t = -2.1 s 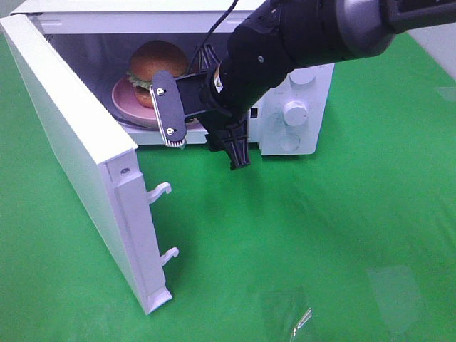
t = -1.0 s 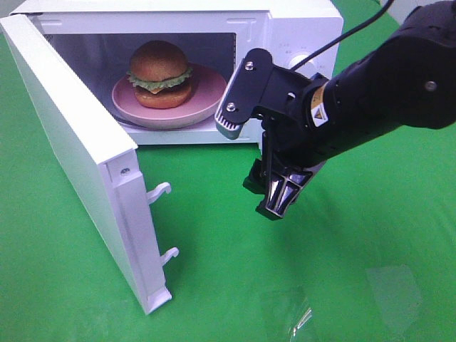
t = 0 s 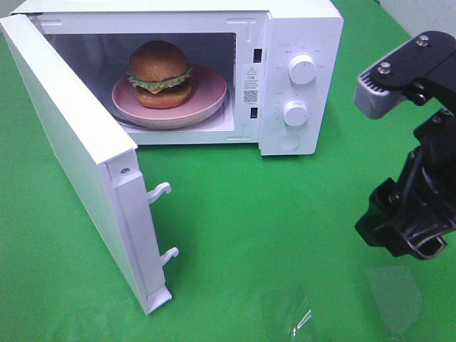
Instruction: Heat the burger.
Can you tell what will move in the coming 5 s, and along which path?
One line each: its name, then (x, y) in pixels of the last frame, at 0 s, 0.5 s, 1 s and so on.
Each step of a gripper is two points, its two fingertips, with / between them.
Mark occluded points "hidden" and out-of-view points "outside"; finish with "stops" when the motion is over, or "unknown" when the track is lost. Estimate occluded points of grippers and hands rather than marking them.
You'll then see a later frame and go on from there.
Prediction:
right gripper: (358, 227)/(416, 157) (425, 277)/(455, 224) outside outside outside outside outside outside outside outside outside

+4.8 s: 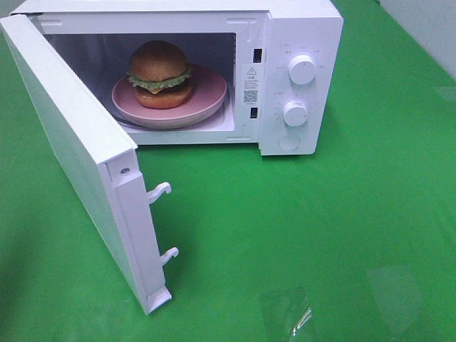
white microwave door: (85, 155) (85, 155) (85, 155) (85, 155) (127, 128) (147, 99) (147, 94) (147, 91) stops
left gripper: outside outside outside (29, 83)/(32, 90) (73, 96)/(76, 103) (104, 90)/(107, 96) (148, 71)/(151, 78) (185, 60)/(188, 66) (217, 53)/(220, 59) (244, 58)/(247, 64) (253, 104)/(258, 109)

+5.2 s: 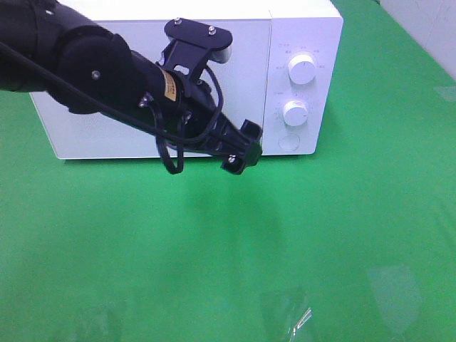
left gripper: (254, 128)/(259, 133) (195, 185)/(202, 189) outside outside outside outside outside outside outside outside outside

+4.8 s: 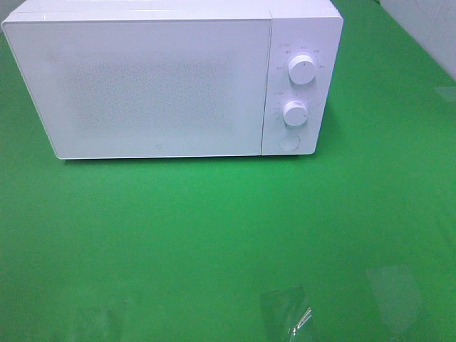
right gripper: outside outside outside outside outside outside outside (380, 91)/(449, 88) (331, 115)/(412, 114) (295, 114)/(377, 114) (272, 114)/(351, 113)

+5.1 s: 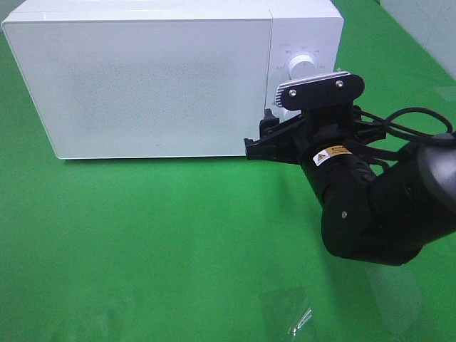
right gripper: (268, 114)/(346, 113) (266, 111)/(334, 111) (269, 111)/(333, 113) (274, 114)/(322, 114) (283, 112)/(308, 114) (285, 108)/(305, 118) (294, 102)/(296, 124) (296, 101)/(294, 125) (285, 98)/(286, 129) (272, 94)/(277, 133) (259, 90)/(268, 137)

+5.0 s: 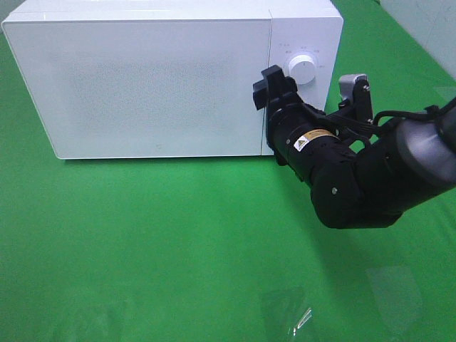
right gripper: (259, 90)/(268, 137) (233, 123)/(267, 146) (251, 131)/(284, 122) (322, 144)/(359, 128) (408, 192)/(452, 178) outside outside outside outside outside outside

